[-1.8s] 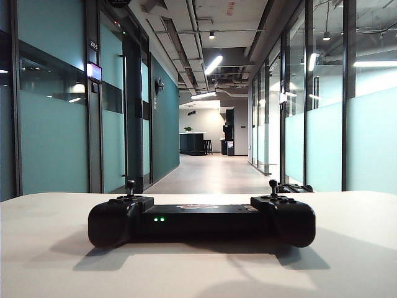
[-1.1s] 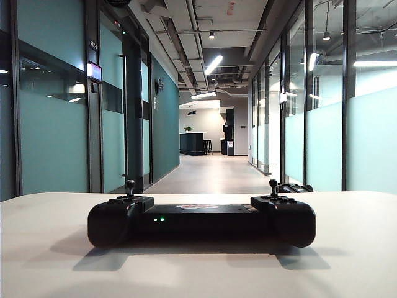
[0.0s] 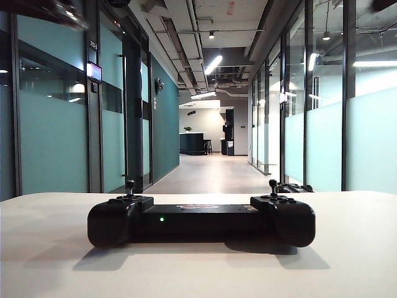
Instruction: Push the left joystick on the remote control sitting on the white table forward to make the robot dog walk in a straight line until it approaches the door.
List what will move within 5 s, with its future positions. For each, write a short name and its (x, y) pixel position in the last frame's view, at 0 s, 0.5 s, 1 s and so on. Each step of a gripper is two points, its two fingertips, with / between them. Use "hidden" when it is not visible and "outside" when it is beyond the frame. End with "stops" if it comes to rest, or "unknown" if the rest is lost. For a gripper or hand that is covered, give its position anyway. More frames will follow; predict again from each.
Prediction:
black remote control: (202, 221) (202, 221) (202, 221) (202, 221) (202, 221) (202, 221) (203, 220) (214, 217) (220, 217) (226, 219) (230, 221)
robot's left gripper: (89, 28)/(89, 28) (111, 45)/(111, 45) (111, 45)/(111, 45) (113, 43)/(113, 43) (113, 43)/(113, 43) (113, 43)/(113, 43) (113, 43)/(113, 43) (120, 65)/(120, 65) (145, 115)/(145, 115) (154, 150)/(154, 150) (159, 167)/(159, 167)
robot's right gripper: (377, 5)/(377, 6) (314, 71)/(315, 71) (267, 139)/(332, 156) (265, 189)/(331, 197) (253, 220)/(316, 225) (244, 228)/(305, 232) (264, 240)/(295, 241) (282, 242)/(318, 245) (284, 243)/(321, 245) (294, 245)/(331, 246) (298, 245)/(335, 245)

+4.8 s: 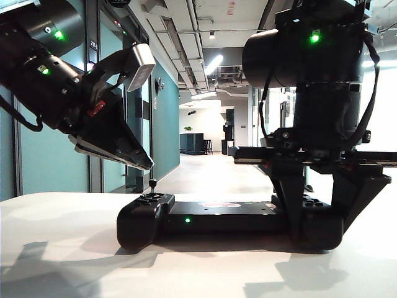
black robot dog: (295, 198) (295, 198) (295, 198) (291, 193) (286, 186) (280, 180) (273, 176) (269, 173) (266, 171) (264, 169) (262, 168)
robot's left gripper: (155, 170)/(155, 170) (165, 181)/(165, 181) (168, 196)/(168, 196) (169, 195)/(169, 195) (169, 195)/(169, 195) (169, 195)/(169, 195) (169, 195)/(169, 195) (169, 195)/(169, 195) (169, 195)/(169, 195) (169, 194)/(169, 194) (161, 73)/(161, 73)

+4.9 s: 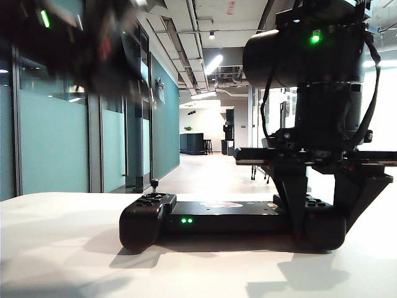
robot's left gripper: (166, 104)/(166, 104) outside outside outside outside outside outside outside outside stops
robot's right gripper: (300, 245)/(336, 245) (295, 247)/(348, 245) (285, 188)/(335, 188) (332, 86)/(333, 86) (313, 35)/(315, 36) (292, 20)/(294, 20) stops

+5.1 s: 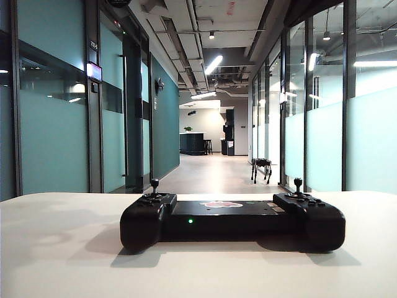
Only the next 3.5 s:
robot's right gripper: (292, 20)/(294, 21) (328, 12)/(330, 12) outside outside outside outside outside outside

